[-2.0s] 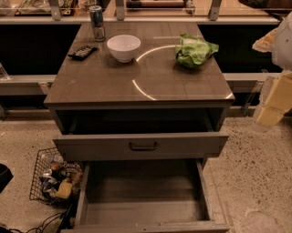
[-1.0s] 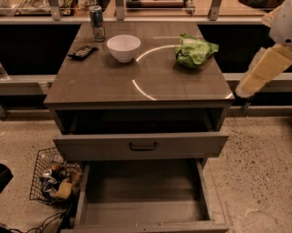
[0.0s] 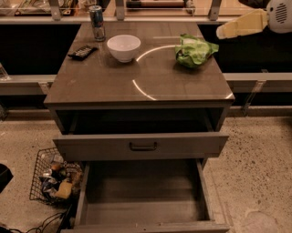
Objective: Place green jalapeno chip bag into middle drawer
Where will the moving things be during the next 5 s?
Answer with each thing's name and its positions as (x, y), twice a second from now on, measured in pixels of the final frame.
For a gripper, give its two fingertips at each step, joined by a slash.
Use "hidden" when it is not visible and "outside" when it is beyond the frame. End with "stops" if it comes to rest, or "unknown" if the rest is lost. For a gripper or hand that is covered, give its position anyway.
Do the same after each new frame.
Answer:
robot gripper with yellow fingers: (219, 33)/(275, 9) (215, 26)/(272, 10) (211, 18)/(269, 11) (196, 17)/(253, 17) (189, 23)/(241, 27) (184, 32)/(232, 37) (178, 40)/(225, 45) (175, 44)/(217, 50) (175, 48)/(210, 55) (178, 50)/(207, 56) (180, 51)/(206, 56)

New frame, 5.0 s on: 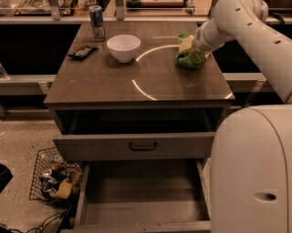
green jalapeno chip bag: (193, 51) (193, 51) (193, 51) (193, 51) (193, 51) (193, 51) (193, 51) (195, 33) (198, 18) (203, 17) (206, 27)
robot gripper with yellow fingers: (180, 51)/(206, 56) (180, 51)/(206, 56) (180, 51)/(206, 56) (180, 51)/(206, 56) (181, 51)/(206, 56) (182, 51)/(205, 56) (182, 51)/(205, 56) (185, 31)/(204, 35) (189, 15)/(205, 18) (192, 14)/(208, 15) (198, 27)/(211, 23)

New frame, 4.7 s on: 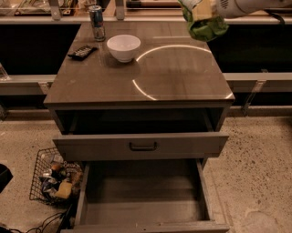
green jalapeno chip bag: (204, 18) (207, 31) (207, 43) (205, 54) (205, 58) (204, 69) (200, 101) (196, 127) (191, 141) (187, 155) (177, 170)
robot gripper with yellow fingers: (194, 15)/(209, 15) (199, 33)/(212, 28) (200, 47)/(213, 37) (199, 60)/(212, 46) (199, 64)/(212, 49) (199, 75)/(211, 59) (198, 109)/(207, 90) (196, 136)/(202, 115) (192, 150)/(197, 128) (188, 163)/(192, 142) (178, 178)/(182, 157)

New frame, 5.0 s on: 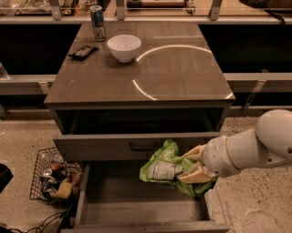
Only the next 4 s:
green jalapeno chip bag: (177, 170) (164, 179) (156, 184) (149, 188) (144, 190) (139, 192) (138, 192) (138, 195) (139, 200)
robot gripper with yellow fingers: (178, 178)/(182, 157) (166, 186)/(169, 167) (157, 192)/(160, 174) (150, 195)/(154, 178) (144, 197)/(148, 180) (139, 197)/(143, 181) (137, 198)/(141, 182) stops

